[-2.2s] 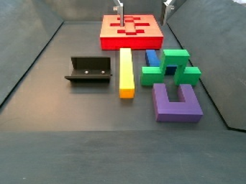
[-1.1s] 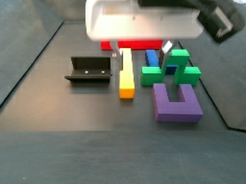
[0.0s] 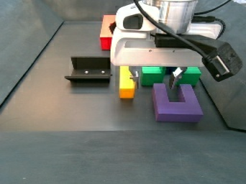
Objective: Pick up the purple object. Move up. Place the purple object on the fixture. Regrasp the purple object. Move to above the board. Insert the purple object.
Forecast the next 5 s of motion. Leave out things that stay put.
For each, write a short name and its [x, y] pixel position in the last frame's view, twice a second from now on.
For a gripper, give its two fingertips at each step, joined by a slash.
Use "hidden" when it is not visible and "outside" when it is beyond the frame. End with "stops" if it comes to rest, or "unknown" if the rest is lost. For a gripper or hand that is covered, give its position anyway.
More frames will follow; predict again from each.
purple U-shaped block: [177, 104] [177, 104] [177, 104] [178, 103] [178, 102] [177, 99] [178, 93] [174, 85] [166, 78] [147, 66] [133, 57]
gripper: [136, 86]/[168, 87] [139, 89]/[170, 89] [141, 91]/[172, 91] [151, 92]/[164, 92] [151, 90]/[164, 90] [151, 89]/[165, 89] [149, 87]/[162, 86] [152, 74]/[166, 73] [136, 64]/[152, 65] [120, 49]/[137, 52] [109, 41]/[125, 42]

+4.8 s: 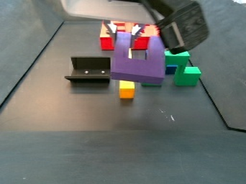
purple U-shaped block: [138, 59] [125, 53] [115, 58] [106, 52] [99, 47] [94, 43] [90, 47] [86, 52] [86, 56] [86, 59] [86, 60]
gripper: [113, 43]/[130, 45] [101, 38]/[117, 40] [92, 43]/[107, 44] [84, 35]/[98, 36] [78, 30]/[92, 31] [75, 29]/[88, 29] [72, 35]/[85, 36] [67, 39]/[80, 40] [67, 43]/[80, 44] [67, 44]/[80, 44] [53, 35]/[82, 37]

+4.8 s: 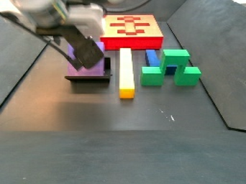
gripper: [58, 42]/[86, 44] [41, 24]/[72, 26] [33, 21]/[65, 22] [37, 18]/[68, 19] [40, 15]/[70, 17] [47, 24]/[76, 26] [53, 36]/[81, 37] [54, 43]/[82, 42] [56, 52]/[84, 51] [65, 54]/[77, 54] [66, 54]/[78, 54]

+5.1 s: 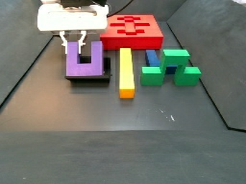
purple U-shaped block: [85, 59] [83, 59] [78, 45] [68, 1] hidden hidden hidden hidden hidden hidden hidden
gripper: [67, 54]/[79, 54] [66, 54]/[78, 54] [59, 37]/[72, 37] outside outside outside outside outside outside outside outside

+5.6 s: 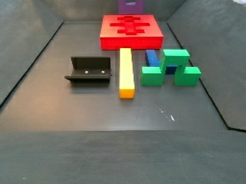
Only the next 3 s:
purple U-shaped block: [131, 2] [130, 3] [130, 3] [130, 7] [130, 8] [130, 14] [130, 17]
gripper: outside outside outside outside [116, 2]/[125, 2] [116, 11]/[125, 11] [116, 12]/[124, 12]

